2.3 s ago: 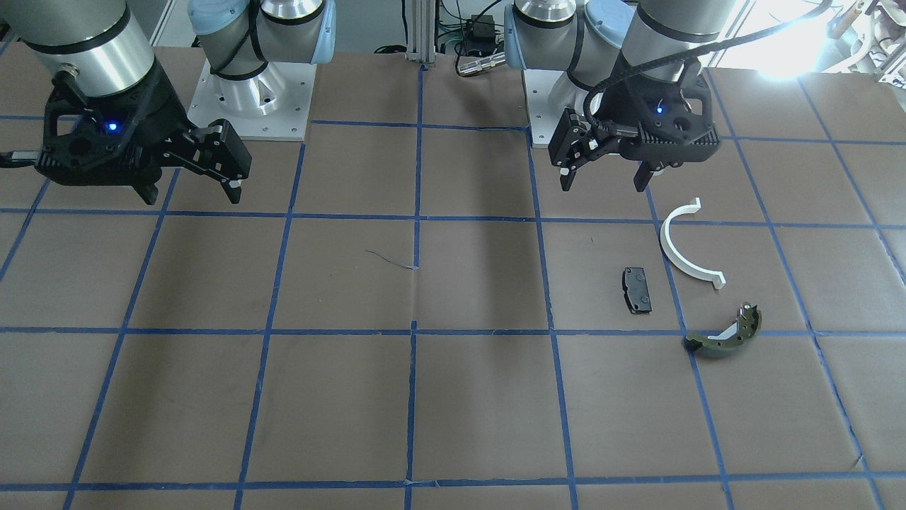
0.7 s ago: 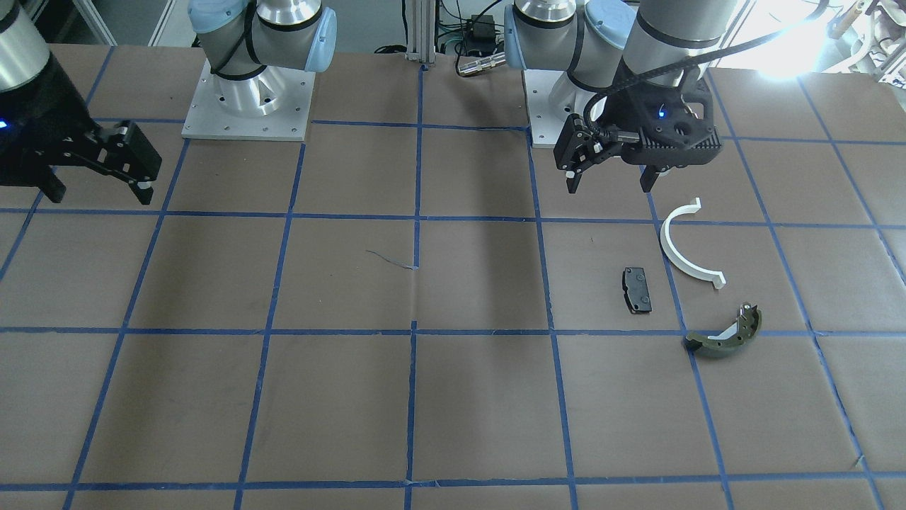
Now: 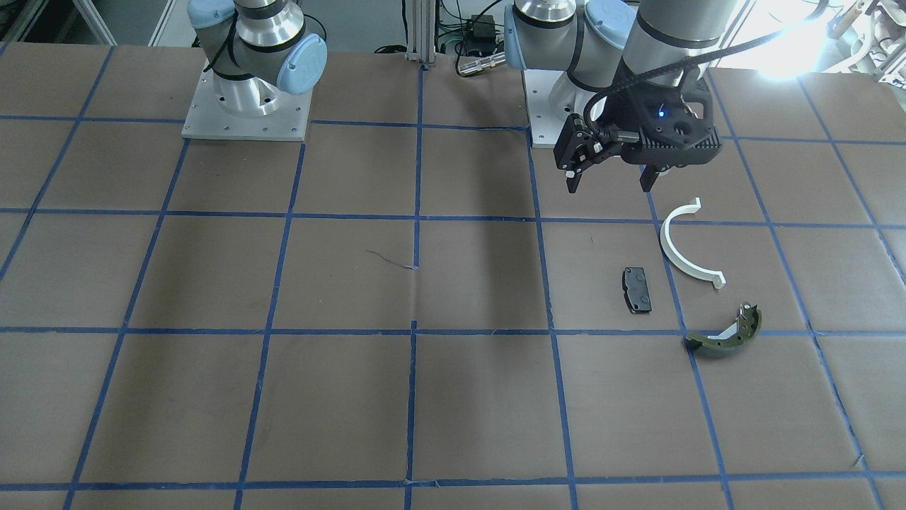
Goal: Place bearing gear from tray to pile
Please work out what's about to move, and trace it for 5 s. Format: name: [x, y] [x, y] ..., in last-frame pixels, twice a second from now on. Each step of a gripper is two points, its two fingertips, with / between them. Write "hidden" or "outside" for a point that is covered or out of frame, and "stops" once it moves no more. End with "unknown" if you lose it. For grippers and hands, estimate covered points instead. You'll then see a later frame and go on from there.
robot's right gripper: outside outside outside outside outside outside outside outside outside [61, 345]/[43, 347] [308, 338]/[292, 337]

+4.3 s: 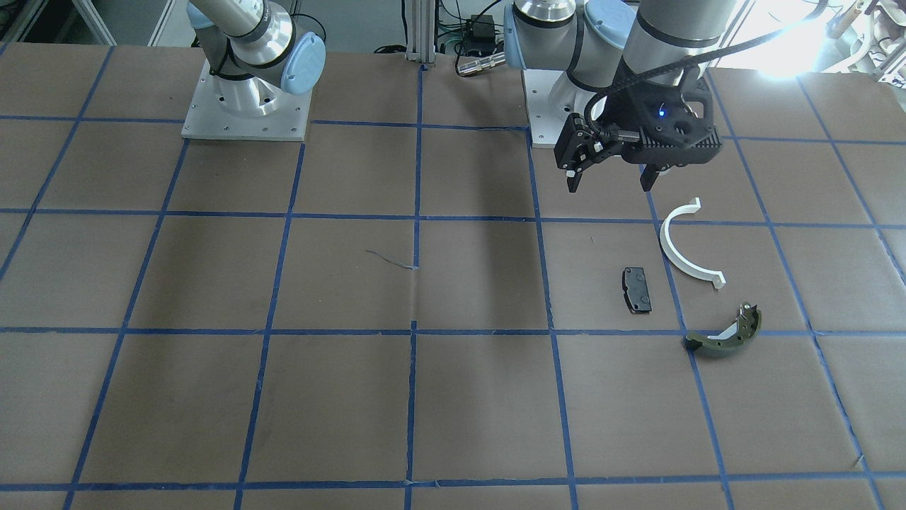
robot's left gripper: [638, 191]/[571, 194] [638, 191]/[571, 194] [638, 191]/[571, 194] [639, 191]/[571, 194] [636, 193]/[569, 196] [595, 227]/[533, 229] [528, 276]/[471, 273] [482, 307]/[429, 305] [473, 313]/[424, 311] [473, 316]/[425, 314] [467, 311]/[430, 309]
robot's right gripper: outside [195, 346]/[178, 346] [391, 328]/[376, 326] [451, 312]/[437, 310] [444, 325]/[397, 319] [274, 346]/[212, 347] [70, 329]/outside outside outside outside outside

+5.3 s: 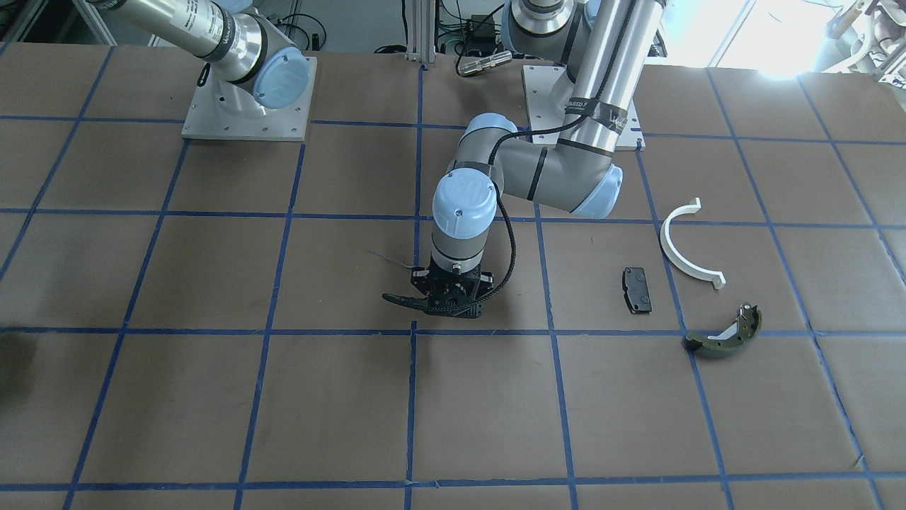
robot's left gripper: [458, 309]/[437, 308] [458, 314]/[446, 313] [524, 311]/[511, 312] [616, 295]/[602, 295] [669, 289]/[657, 289] [671, 283]/[659, 283] [668, 282]/[654, 282] [691, 284]/[647, 283] [684, 302]/[634, 300] [628, 311]/[578, 311] [613, 311]/[563, 312]
robot's right gripper: outside outside outside outside outside outside outside [184, 338]/[174, 336] [331, 339]/[322, 337] [411, 334]/[403, 332] [423, 315]/[414, 313]

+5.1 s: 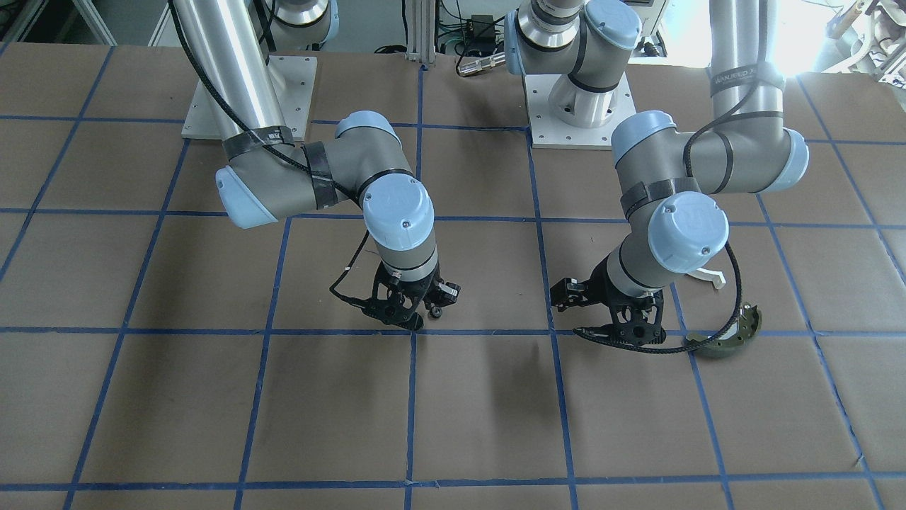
robot's left gripper: [613, 311]/[562, 312] [600, 309]/[550, 310] [525, 314]/[474, 316] [466, 323]/[416, 323] [454, 323]/[409, 323] [439, 327]/[427, 327] [510, 336]/[497, 336] [620, 324]/[607, 323] [690, 313]/[677, 311] [696, 311]/[684, 310] [700, 311]/[672, 308]
robot's right gripper: [424, 314]/[414, 310] [408, 325]/[367, 312] [292, 318]/[231, 309] [218, 235]/[136, 233] [262, 200]/[183, 204] [257, 225]/[181, 226] [248, 236]/[169, 235] [243, 230]/[165, 229] [240, 228]/[162, 226] stops

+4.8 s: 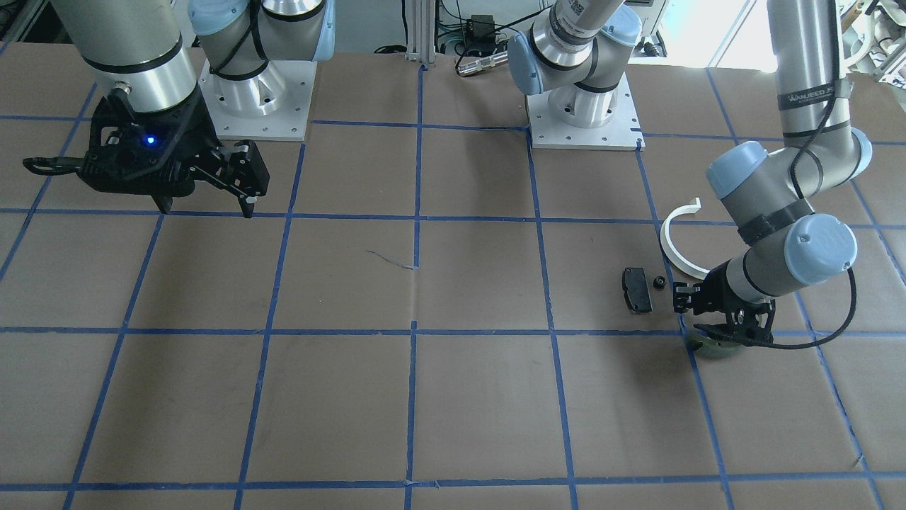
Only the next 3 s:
robot's left gripper: [692, 311]/[679, 309] [713, 312]/[665, 307] [670, 301]/[612, 299] [597, 225]/[530, 224] [602, 175]/[532, 174] [609, 176]/[537, 174] [610, 178]/[538, 176]

